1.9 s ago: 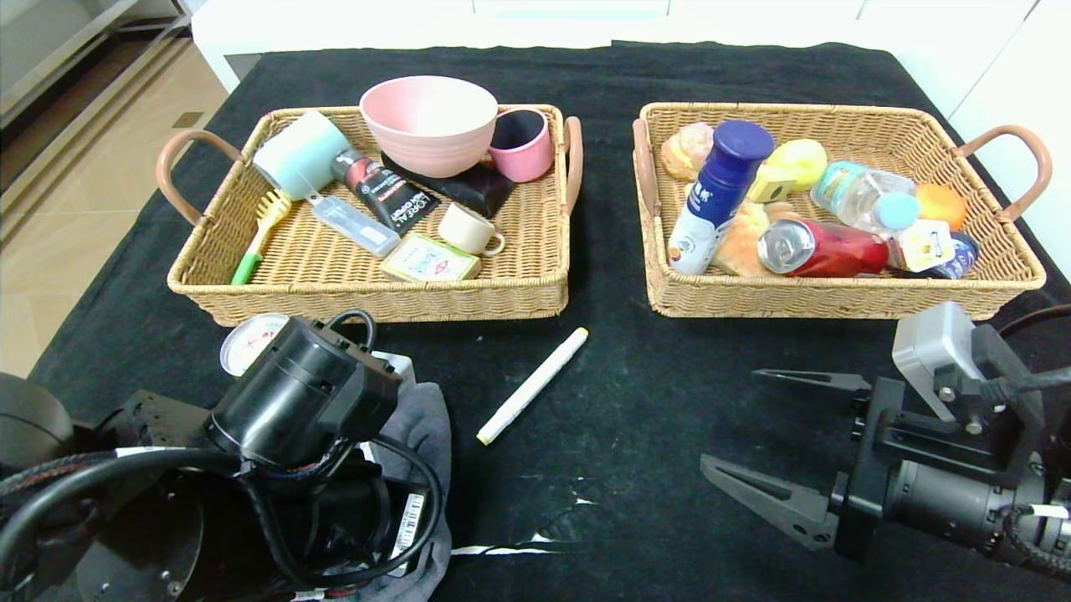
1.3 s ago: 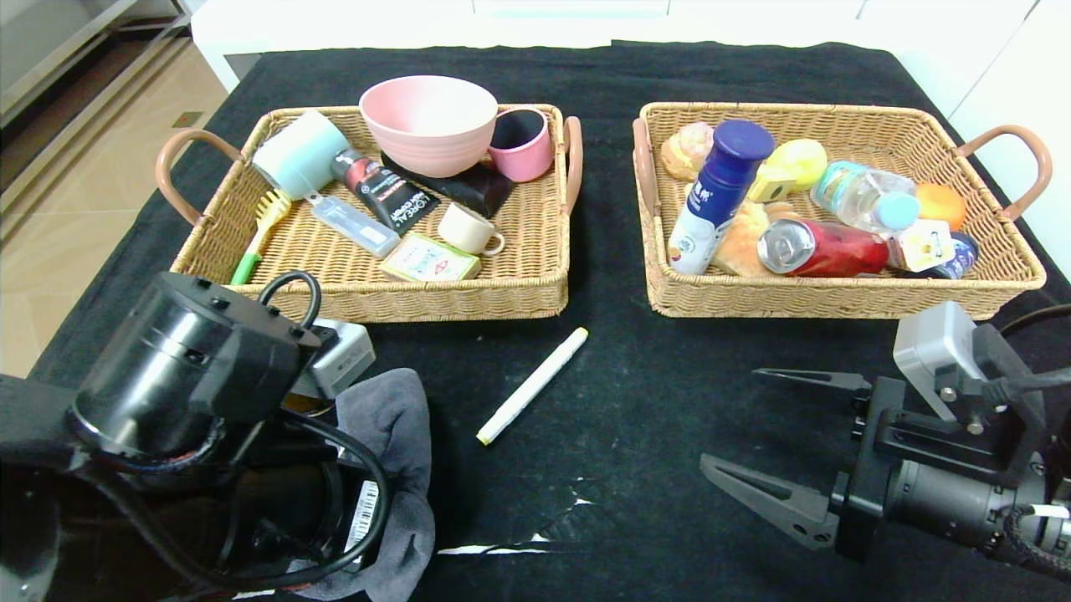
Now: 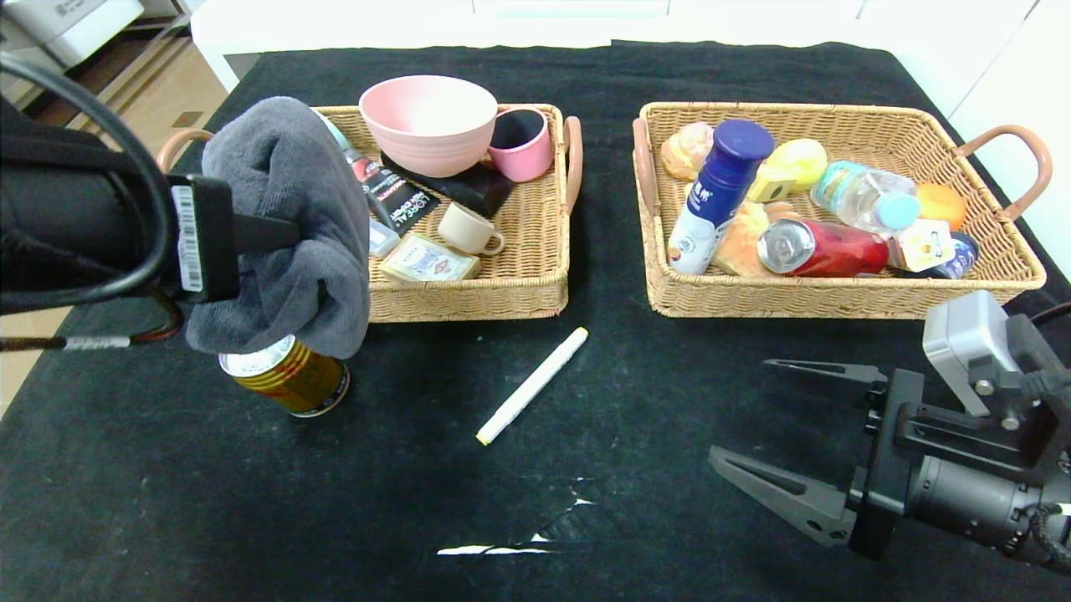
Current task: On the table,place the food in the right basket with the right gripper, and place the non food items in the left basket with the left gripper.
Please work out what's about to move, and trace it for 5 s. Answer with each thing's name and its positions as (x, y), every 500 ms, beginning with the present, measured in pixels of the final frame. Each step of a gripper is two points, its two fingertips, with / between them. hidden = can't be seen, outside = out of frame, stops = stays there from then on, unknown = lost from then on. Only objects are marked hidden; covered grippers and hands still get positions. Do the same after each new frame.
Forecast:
gray cloth: (284, 231) (323, 161) (355, 174) (377, 205) (392, 221) (393, 221) hidden hidden hidden hidden (392, 221)
robot's left gripper: (283, 231)/(290, 232) (323, 164)/(329, 165) (358, 182)/(364, 182) (343, 195)/(394, 196) (336, 196)/(408, 197) (348, 199)/(430, 209) (390, 239)/(476, 269) (436, 283)/(521, 337) (470, 319)/(551, 380) (482, 328)/(562, 380) (494, 334)/(573, 381)
robot's right gripper: (722, 452)/(772, 369) (734, 439)/(785, 358) (739, 434)/(790, 353) (742, 432)/(793, 350) (745, 429)/(796, 348) (754, 423)/(805, 341) (771, 413)/(823, 329) (794, 404)/(845, 315) (808, 397)/(859, 306) (808, 397)/(859, 306) (811, 406)/(862, 310)

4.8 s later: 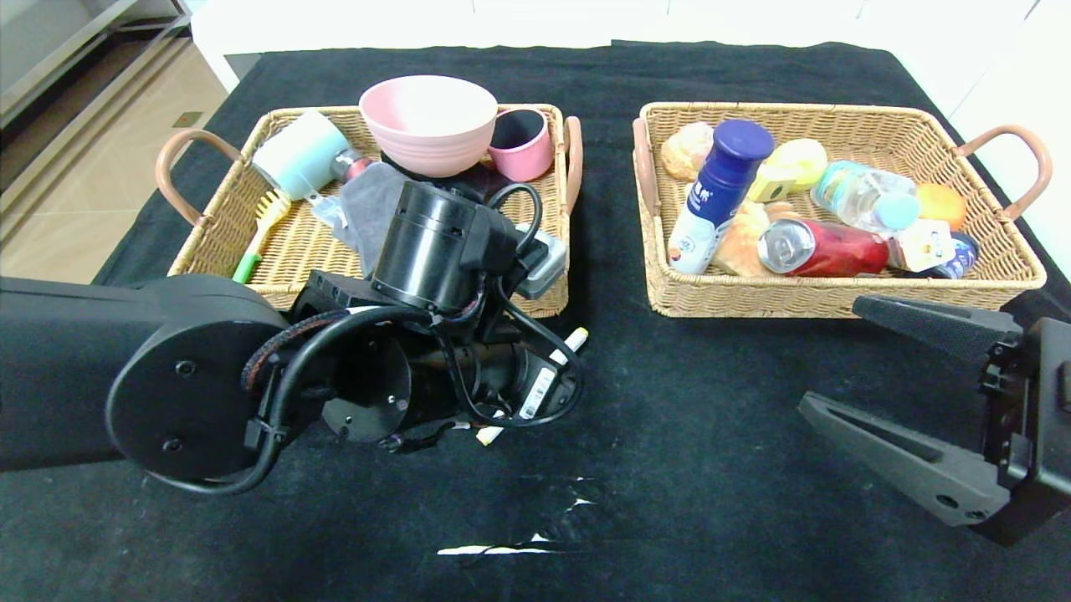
white marker with yellow ends: (532, 386) (531, 386) (531, 385) (528, 384) (524, 383) (515, 359) (500, 308) (484, 256) (481, 208) (486, 186) (506, 218)
robot's left gripper: (491, 329)/(570, 377) (493, 342)/(571, 386) (511, 355)/(552, 379) (526, 367)/(537, 373) (527, 368)/(537, 374) (523, 353)/(534, 359) (494, 310)/(506, 315) (472, 244)/(484, 247) (480, 191)/(493, 193) (480, 171)/(492, 173) (479, 185)/(507, 189)

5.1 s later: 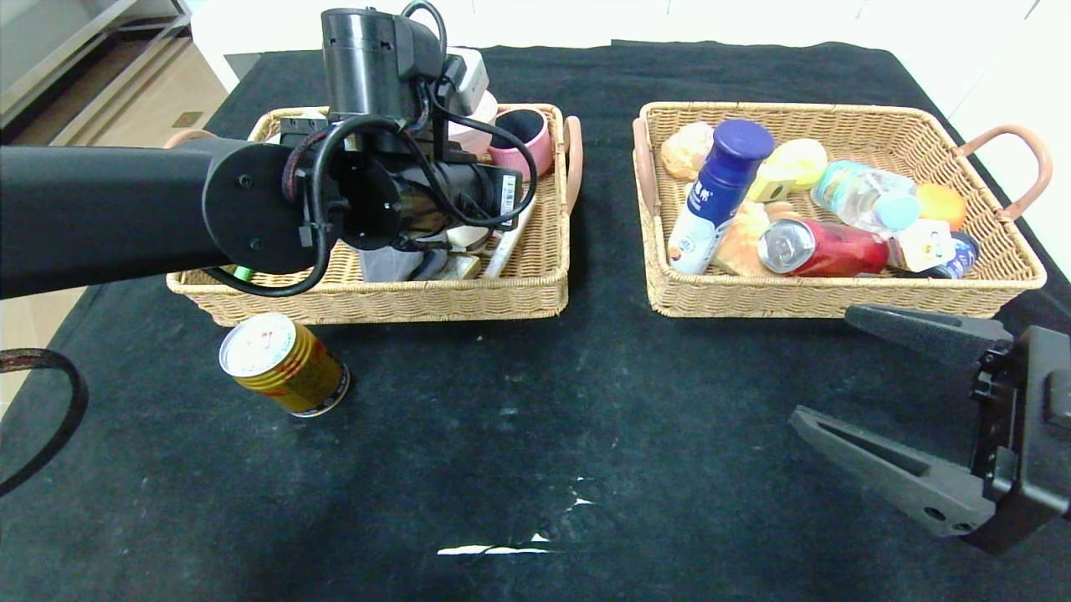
white marker with yellow ends: (512, 229) (535, 235) stops
robot's left gripper: (474, 184)/(514, 190) (467, 187)/(533, 198) (403, 204)/(491, 225) (252, 273)/(364, 296) (185, 312)/(297, 322) (165, 343)/(270, 342) (200, 355)/(299, 353) (229, 362)/(322, 361) (250, 368)/(326, 369) (261, 371)/(322, 372) (263, 374)/(323, 375)
robot's right gripper: (804, 413)/(855, 316) (805, 412)/(856, 315) (804, 414)/(856, 317) (800, 425)/(851, 324) (798, 428)/(849, 328) stops

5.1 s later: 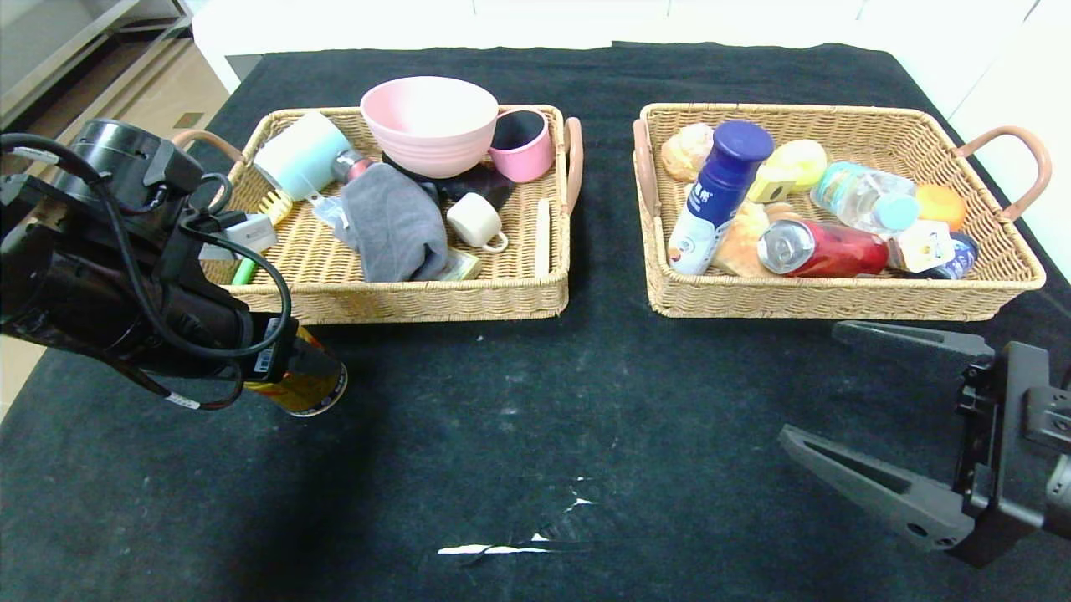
gold drink can: (284, 365) (322, 366) (410, 365) (514, 346) (594, 337) (633, 369) (638, 377) (640, 383) stops
robot's left gripper: (264, 374)/(325, 375) (294, 365)/(355, 373) (378, 360)/(441, 387) (484, 336)/(549, 368) (572, 328)/(641, 365) (608, 356)/(670, 395) (611, 364)/(678, 408) (601, 354)/(683, 406) (563, 352)/(657, 414) (536, 350)/(629, 428) (460, 392)/(536, 500)
robot's right gripper: (792, 432)/(843, 332) (813, 413)/(865, 314) (864, 415)/(910, 319) (908, 357)/(964, 274) (925, 351)/(980, 266) (944, 348)/(998, 261) (942, 353)/(995, 264) (943, 356)/(995, 266) (946, 360)/(995, 268) (899, 387)/(949, 294) (871, 407)/(921, 311)

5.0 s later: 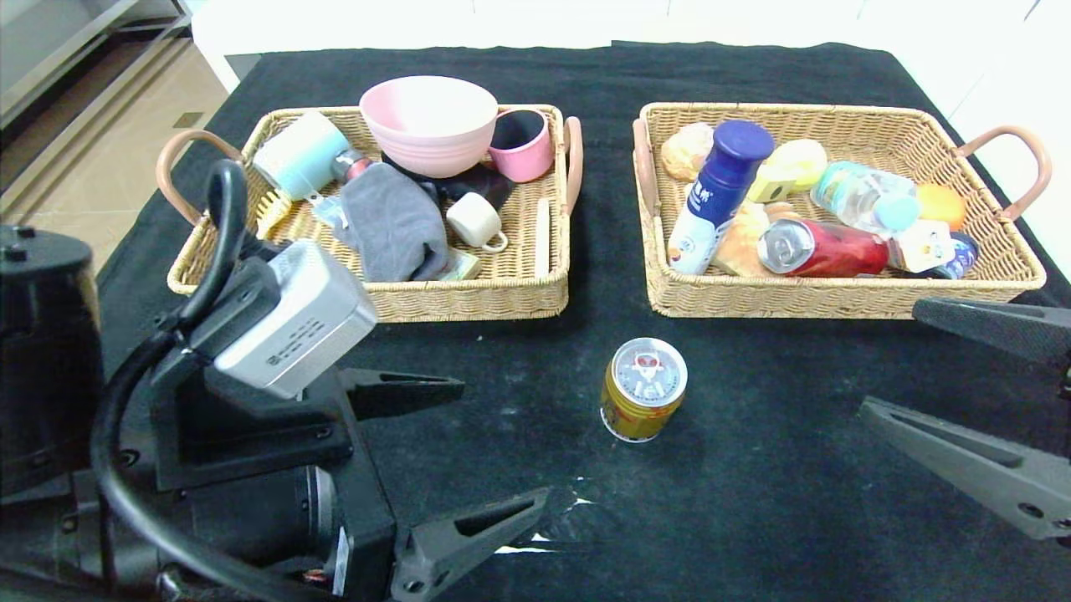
robot's left gripper: (460, 392)/(536, 500) (424, 390)/(497, 485) (422, 386)/(496, 478) (410, 376)/(483, 457) (381, 350)/(457, 432) (344, 320)/(424, 402) (333, 311)/(413, 394) (334, 312)/(414, 395) (338, 316)/(418, 400) stops
robot's right gripper: (871, 407)/(921, 311) (852, 415)/(903, 321) (821, 436)/(874, 340) (742, 394)/(835, 324) (676, 346)/(804, 312) (599, 327)/(724, 316) (599, 344)/(708, 339) (595, 362)/(699, 358) (594, 371)/(691, 368) (605, 375)/(676, 372) (604, 377)/(676, 374)

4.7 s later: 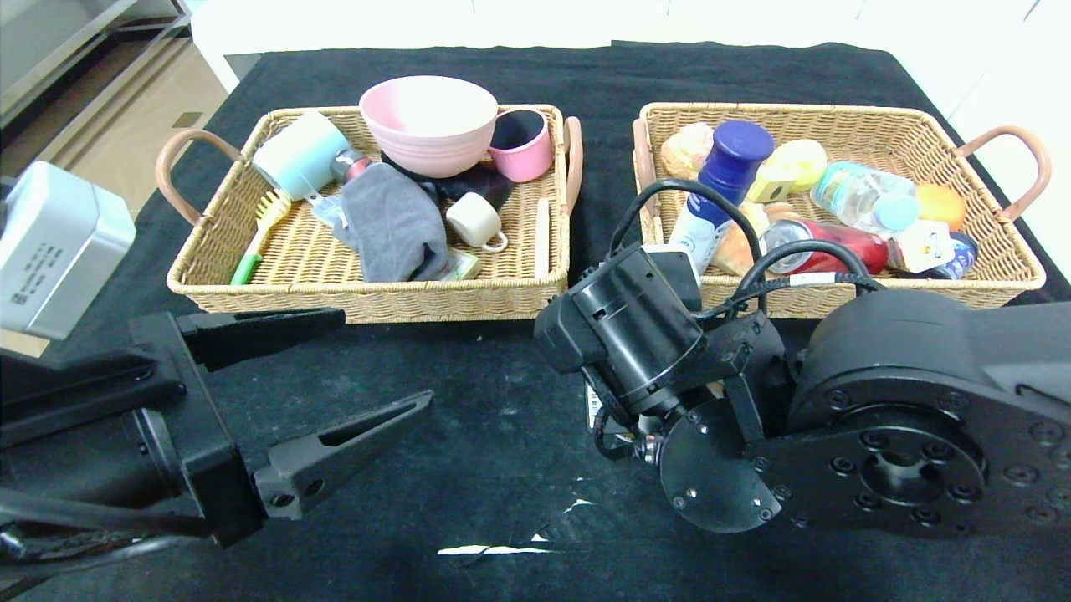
gold drink can: (643, 390) (676, 378) (738, 343) (822, 258) (879, 147) (868, 110) (837, 122) (828, 142) (818, 162) (810, 181) (810, 181)
robot's left gripper: (342, 320)/(421, 404) (345, 322)/(424, 405) (356, 331)/(434, 413) (365, 340)/(442, 422) (369, 343)/(446, 426) stops
robot's right gripper: (604, 377)/(676, 374) (611, 365)/(686, 363) (690, 324)/(775, 324) (790, 246)/(880, 253) (837, 125)/(928, 133) (829, 85)/(909, 95) (800, 99)/(871, 106) (774, 124)/(845, 129) (764, 126)/(850, 131) (757, 127)/(850, 132) (769, 114)/(875, 113)

